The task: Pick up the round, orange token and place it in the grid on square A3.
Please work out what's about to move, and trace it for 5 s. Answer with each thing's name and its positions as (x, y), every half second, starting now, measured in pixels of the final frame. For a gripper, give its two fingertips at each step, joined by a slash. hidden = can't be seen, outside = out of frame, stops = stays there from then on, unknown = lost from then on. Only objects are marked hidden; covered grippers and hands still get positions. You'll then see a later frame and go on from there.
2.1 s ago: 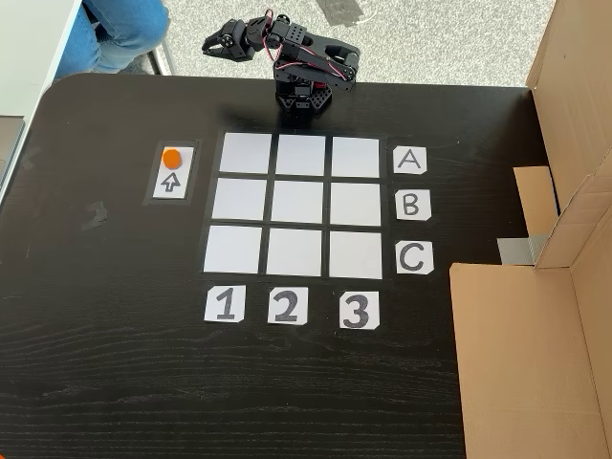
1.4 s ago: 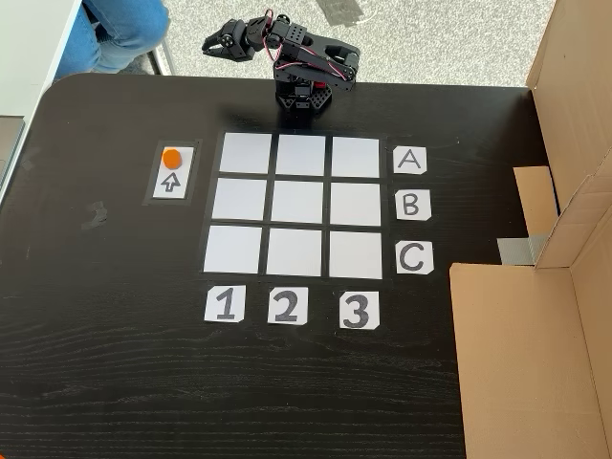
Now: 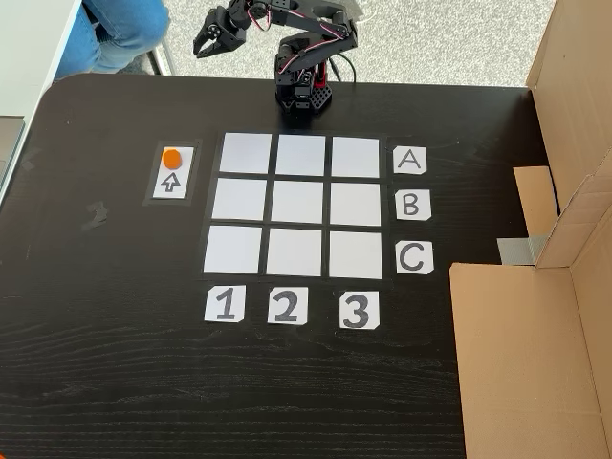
round orange token: (171, 159) (171, 159) (171, 159) (171, 159) (171, 159) (171, 159) (171, 159) (170, 160) (172, 158) (178, 146) (196, 130)
gripper: (196, 57)/(196, 56) (183, 49)/(148, 36) (163, 57)/(114, 59) (166, 90)/(124, 109) (177, 111)/(144, 142) (183, 127)/(155, 163) (178, 141)/(153, 179) (173, 155)/(164, 170) (170, 156)/(165, 164) (167, 143)/(163, 151) (186, 123)/(186, 132)

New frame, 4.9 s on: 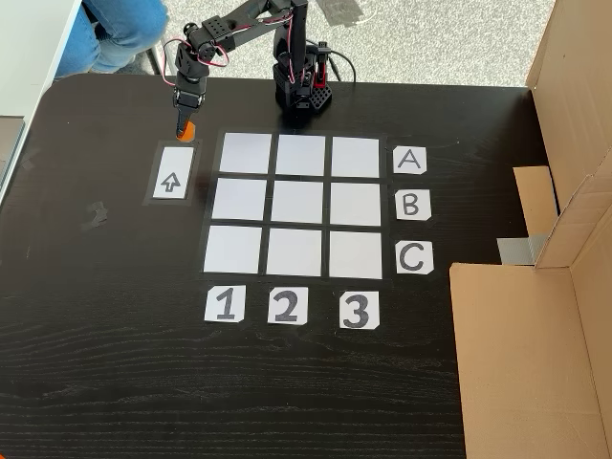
round orange token: (185, 131) (236, 124) (289, 129) (324, 139) (340, 144) (353, 148) (359, 152) stops
gripper: (181, 127)/(180, 135) (225, 120)/(231, 128) (280, 132)/(292, 136) (317, 142)/(330, 143) (334, 146)/(346, 146) (346, 154)/(358, 153) (345, 152)/(379, 153) (334, 155)/(379, 164) (250, 137)/(257, 128) (178, 64)/(178, 63) (195, 41)/(195, 41)

